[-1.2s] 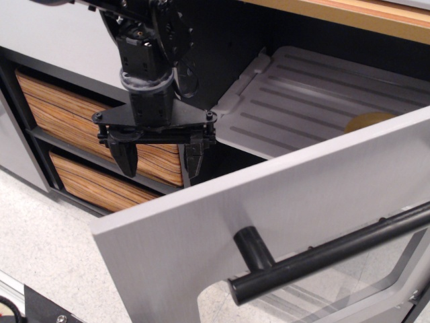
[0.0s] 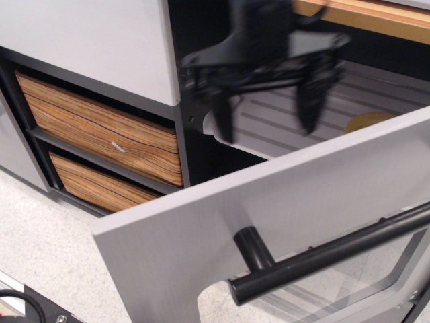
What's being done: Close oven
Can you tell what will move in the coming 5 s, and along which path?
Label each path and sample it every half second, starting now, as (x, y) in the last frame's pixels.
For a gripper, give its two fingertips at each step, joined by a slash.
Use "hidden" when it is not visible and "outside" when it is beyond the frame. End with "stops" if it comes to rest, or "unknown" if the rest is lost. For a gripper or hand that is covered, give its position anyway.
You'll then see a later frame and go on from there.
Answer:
grey oven door with window and black handle: (289, 239) (289, 239) (289, 239) (284, 229) (277, 212) (276, 184) (277, 170) (285, 156) (295, 143) (306, 133) (306, 132)
black robot gripper: (228, 142)/(309, 133) (281, 133)/(377, 118) (312, 164)/(417, 148) (309, 191)/(409, 176) (284, 176)/(374, 159) (260, 239)/(358, 236) (273, 308)/(357, 316) (279, 274)/(355, 278) (279, 243)/(348, 244) (272, 222)/(337, 220) (272, 220)/(337, 218)

